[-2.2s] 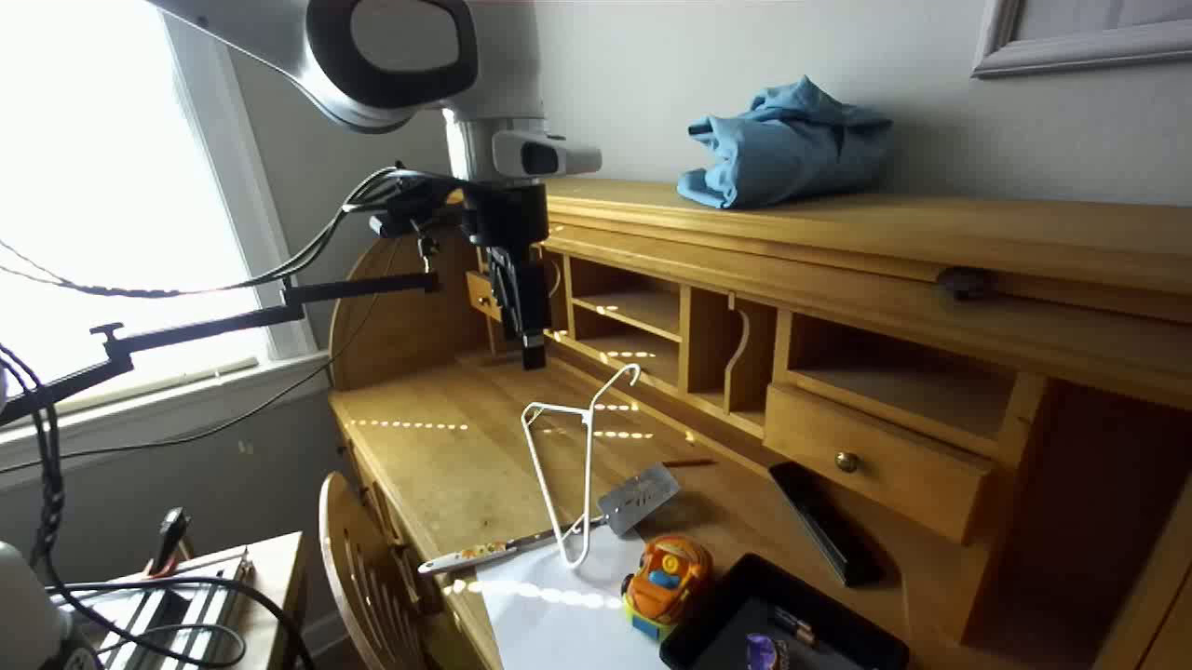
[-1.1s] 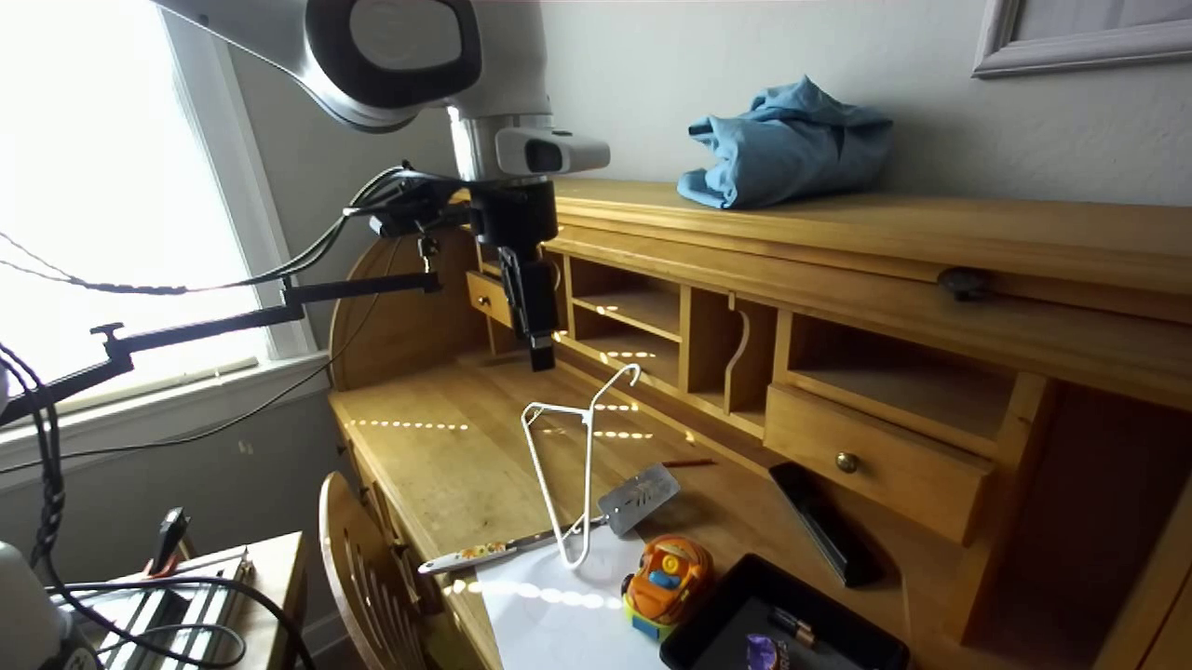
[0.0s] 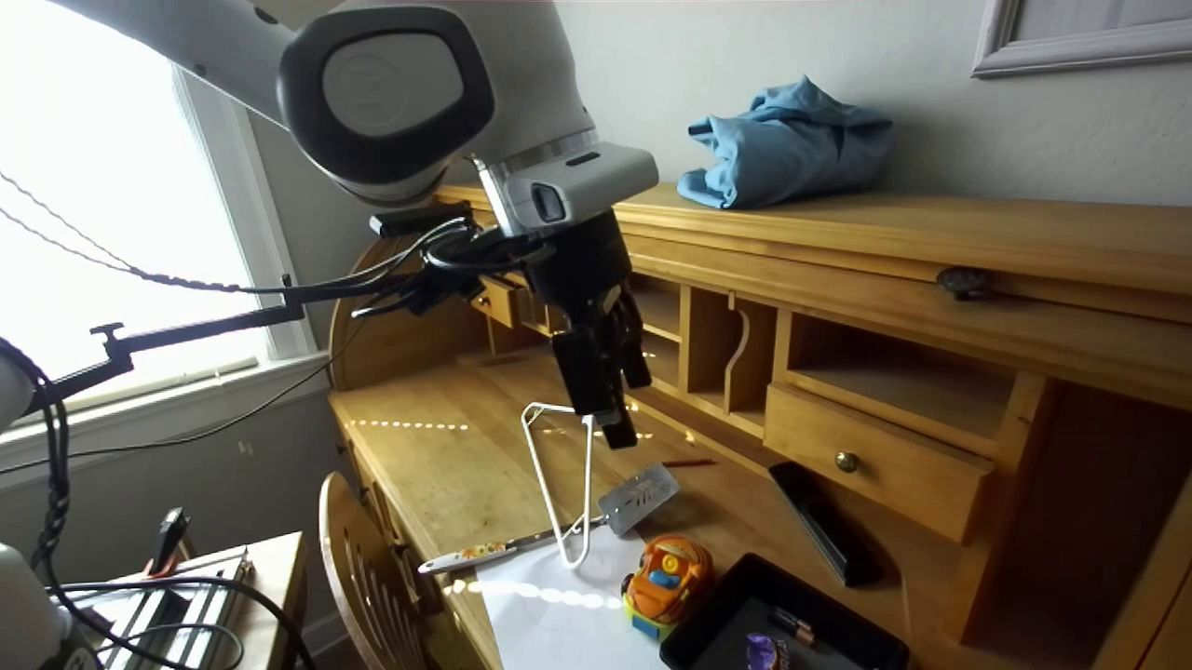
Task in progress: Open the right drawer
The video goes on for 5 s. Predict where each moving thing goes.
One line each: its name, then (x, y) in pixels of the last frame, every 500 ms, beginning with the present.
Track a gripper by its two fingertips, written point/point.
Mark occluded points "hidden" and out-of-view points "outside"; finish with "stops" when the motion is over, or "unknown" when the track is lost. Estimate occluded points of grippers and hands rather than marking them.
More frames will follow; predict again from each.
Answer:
gripper: (627, 442)/(643, 388) (663, 469)/(669, 420) (739, 415)/(705, 386) (806, 374)/(746, 364) (798, 412)/(739, 395) (739, 488)/(688, 459) (736, 542)/(690, 501) (752, 554)/(701, 510) (780, 462)/(721, 437) (803, 451)/(741, 428) (834, 462)/(764, 432)

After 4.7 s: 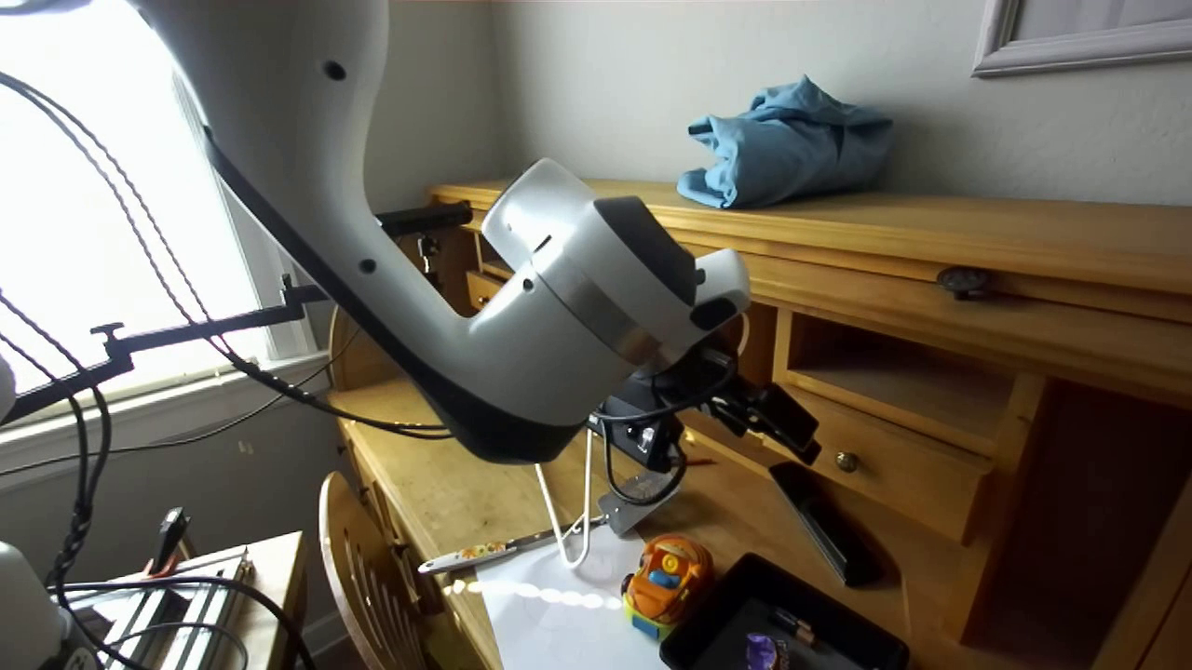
wooden drawer with metal knob: (877, 460) (877, 460) (877, 460) (877, 460) (877, 460) (881, 458) (877, 463) (869, 471) (857, 482) stops
gripper: (806, 455)/(742, 432) (858, 469)/(783, 435) (855, 522)/(779, 478) (859, 516)/(781, 477) (872, 490)/(803, 461) (859, 479)/(832, 469) (859, 476)/(838, 468) (835, 492)/(815, 483) (815, 507)/(796, 496) (781, 548)/(754, 527) (699, 631)/(654, 577)

